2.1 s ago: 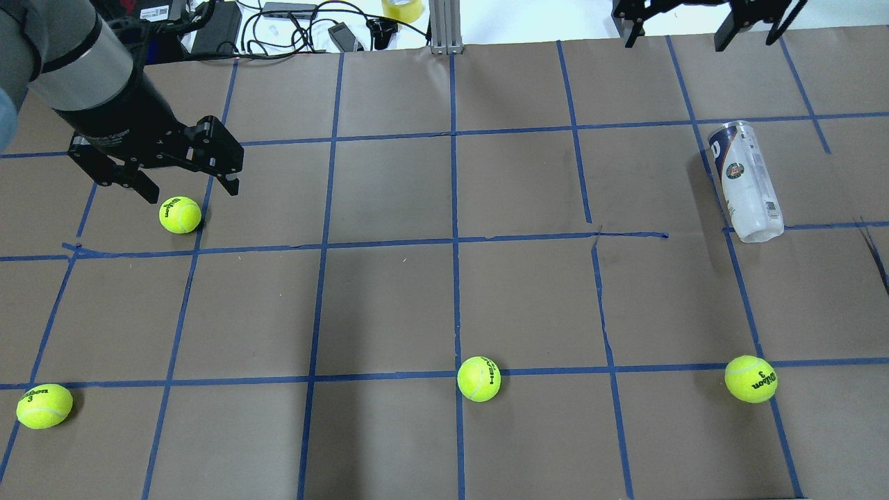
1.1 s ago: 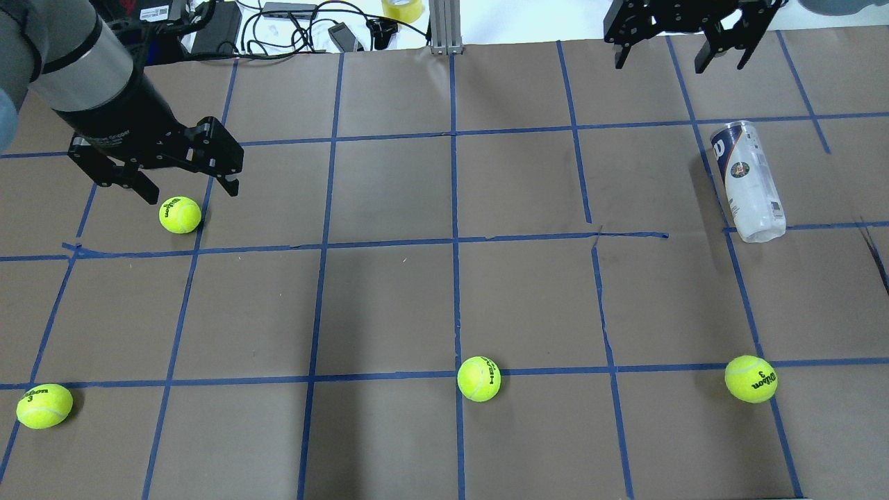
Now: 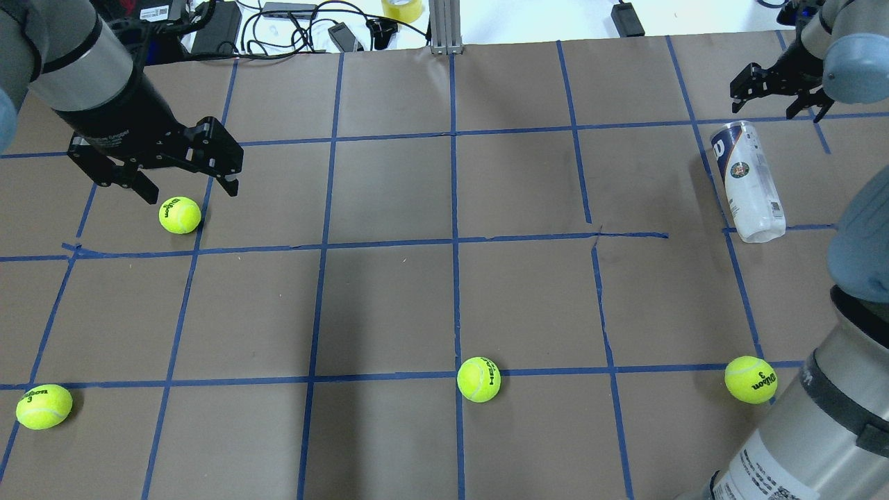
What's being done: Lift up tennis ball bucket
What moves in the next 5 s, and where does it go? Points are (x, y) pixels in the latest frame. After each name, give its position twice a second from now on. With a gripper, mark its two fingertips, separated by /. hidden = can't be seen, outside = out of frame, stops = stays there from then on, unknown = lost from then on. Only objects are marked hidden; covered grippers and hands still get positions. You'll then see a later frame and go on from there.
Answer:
white and blue tennis ball can: (747, 181) (747, 181) (747, 181) (747, 181) (747, 182) (747, 183) (748, 182) (750, 171) (681, 146) (582, 155) (510, 177)
robot's left gripper: (158, 198)/(232, 190) (158, 197)/(231, 190) (157, 198)/(231, 190) (151, 197)/(226, 191) (150, 197)/(225, 191) (150, 197)/(225, 191) (148, 195)/(223, 189) (147, 194)/(222, 189) (140, 189)/(216, 183) (115, 178)/(192, 169) (45, 163)/(126, 156)
robot's right gripper: (736, 108)/(786, 114) (714, 123)/(761, 130) (700, 142)/(744, 143) (700, 145)/(743, 142) (704, 144)/(747, 140) (700, 148)/(741, 145) (702, 148)/(742, 145) (705, 135)/(742, 132) (630, 106)/(669, 97) (518, 126)/(551, 104) (440, 168)/(457, 132)

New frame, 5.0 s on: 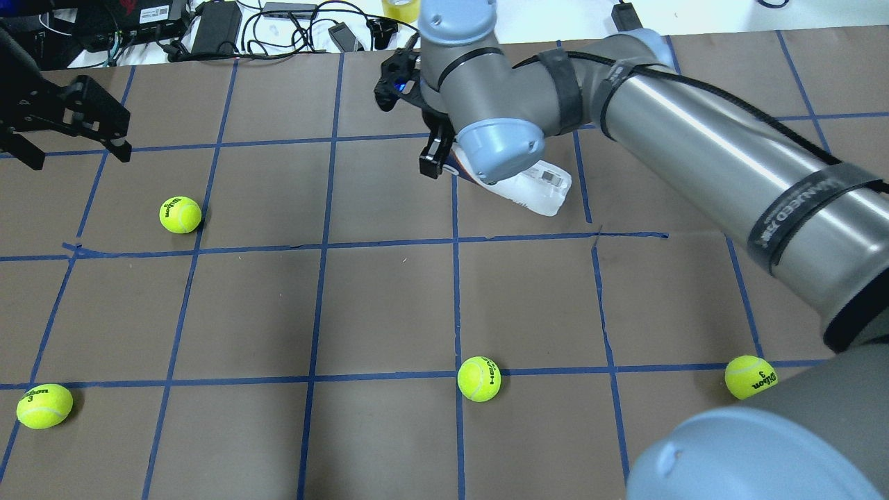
white and blue tennis ball can: (508, 178) (441, 203) (426, 210) (418, 215) stops
robot's left gripper: (44, 163)/(125, 156) outside/(76, 160) outside/(75, 167) outside/(74, 168) outside/(77, 170) (84, 183)/(149, 166) (198, 192)/(242, 170) (271, 210)/(303, 186) (317, 219)/(348, 198) (343, 230)/(371, 209) (371, 232)/(392, 216)
robot's right gripper: (438, 169)/(455, 133) (377, 216)/(379, 177) (366, 243)/(363, 206) (367, 242)/(365, 196) (414, 172)/(426, 124) (514, 109)/(546, 67) (571, 102)/(621, 64) (646, 103)/(705, 68) (670, 129)/(733, 108) (637, 142)/(707, 123) (643, 136)/(727, 128)

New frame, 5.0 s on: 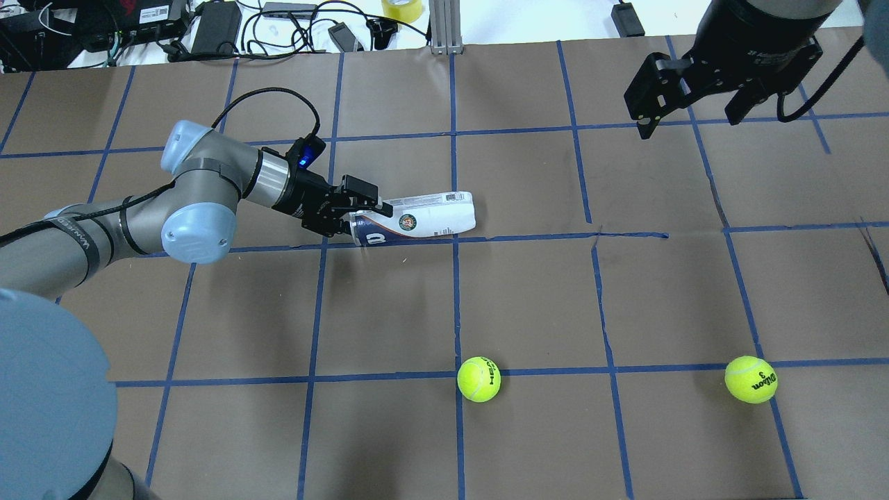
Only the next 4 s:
white and blue tennis ball can: (413, 218) (392, 186) (371, 155) (350, 123) (361, 139) stops
robot's left gripper: (371, 232)/(392, 216) (380, 177)/(386, 171) (357, 88)/(359, 86) (349, 91)/(352, 90) (369, 116)/(372, 116) (370, 125)/(384, 126) (348, 101)/(402, 101) (249, 83)/(315, 78) (192, 123)/(262, 114)

